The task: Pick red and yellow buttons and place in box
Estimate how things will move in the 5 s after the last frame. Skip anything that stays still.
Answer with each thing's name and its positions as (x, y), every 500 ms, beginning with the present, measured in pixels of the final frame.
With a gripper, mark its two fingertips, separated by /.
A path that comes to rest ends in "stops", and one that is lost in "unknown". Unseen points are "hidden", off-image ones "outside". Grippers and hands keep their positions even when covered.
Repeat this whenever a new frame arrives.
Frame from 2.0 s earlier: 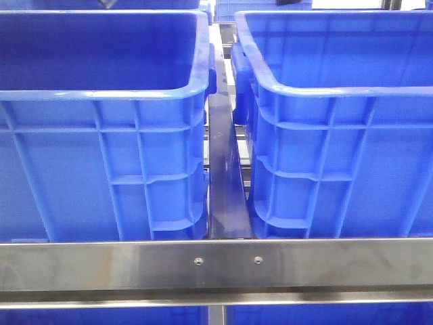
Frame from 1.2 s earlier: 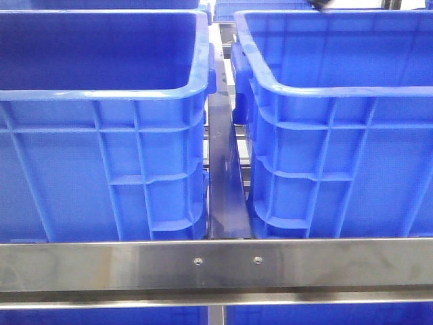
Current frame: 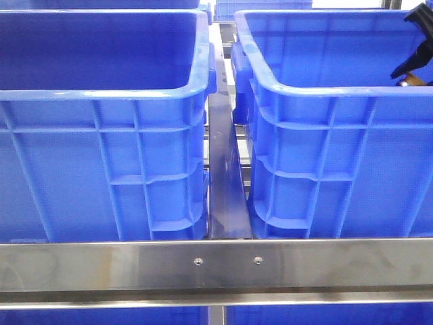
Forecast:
right gripper: (391, 77)/(419, 91) (392, 73)/(419, 87) (391, 76)/(419, 90) (388, 80)/(428, 99) (385, 73)/(432, 97) outside outside outside outside outside outside

